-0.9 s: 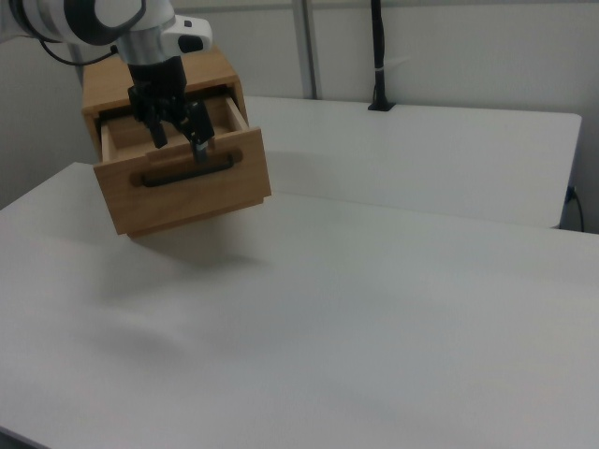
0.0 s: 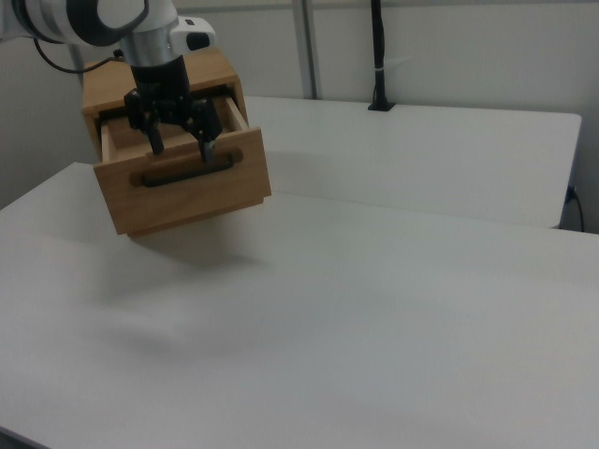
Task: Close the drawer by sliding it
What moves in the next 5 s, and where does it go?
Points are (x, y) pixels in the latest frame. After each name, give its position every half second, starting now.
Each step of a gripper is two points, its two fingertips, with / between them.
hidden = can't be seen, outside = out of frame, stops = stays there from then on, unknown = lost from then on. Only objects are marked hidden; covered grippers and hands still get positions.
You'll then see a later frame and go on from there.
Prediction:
wooden drawer with black handle: (179, 166) (179, 166) (178, 165) (177, 160) (175, 155) (173, 149) (171, 140) (170, 134) (169, 130) stops
gripper: (207, 159)/(162, 153) (213, 177)/(176, 178) (189, 193)/(188, 193) (185, 185)/(185, 185) (186, 172)/(186, 172) (181, 170)/(181, 170) (184, 154)/(184, 154) (180, 144)/(180, 144) (180, 139)/(180, 139) (181, 137)/(181, 137) (175, 155)/(175, 155)

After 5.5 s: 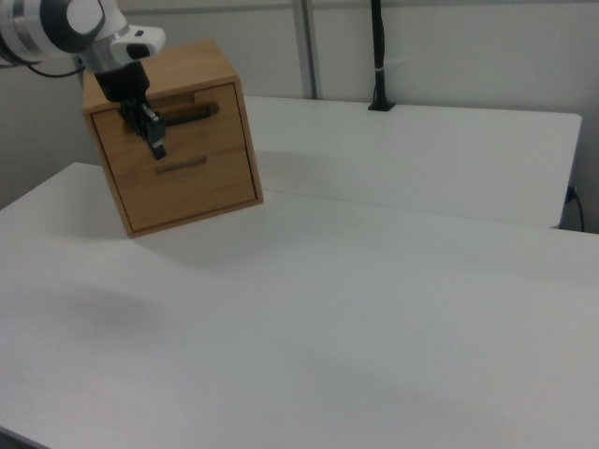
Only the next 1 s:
gripper: (161, 157)/(161, 156) (170, 161)/(166, 160) (214, 165)/(174, 160)

